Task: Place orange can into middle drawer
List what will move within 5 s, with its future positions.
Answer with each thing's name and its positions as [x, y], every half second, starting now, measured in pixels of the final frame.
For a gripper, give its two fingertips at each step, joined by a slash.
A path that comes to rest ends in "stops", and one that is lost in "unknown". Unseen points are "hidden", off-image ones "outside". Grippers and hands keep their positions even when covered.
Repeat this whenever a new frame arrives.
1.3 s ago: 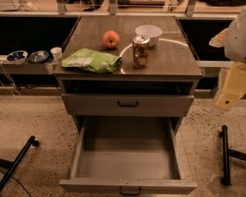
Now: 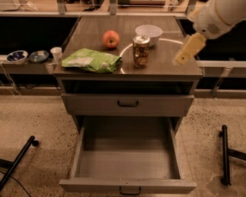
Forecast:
orange soda can: [141, 51] [141, 51] [141, 51] [137, 51] [143, 53] [154, 56] [165, 73] [136, 103] [114, 135] [115, 137] [116, 141]
robot gripper: [175, 63]/[188, 17] [156, 55]/[171, 17] [143, 58]/[156, 25] [132, 57]/[142, 35] [135, 60]/[142, 39] [145, 64]/[149, 40] [155, 80]/[157, 58] [128, 108]/[131, 90] [106, 140]/[109, 124] [107, 141]/[110, 126] [109, 146]/[112, 131]

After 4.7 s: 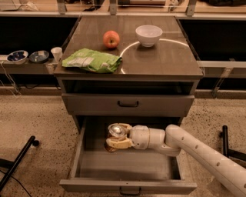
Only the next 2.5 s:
orange soda can: [115, 138] [117, 143] [117, 147] [116, 148] [115, 149] [113, 149]
robot gripper: [107, 142]/[110, 126] [109, 148]/[113, 133] [110, 152]/[113, 137] [109, 153]/[111, 138] [112, 159]/[117, 133] [116, 165]/[123, 128]

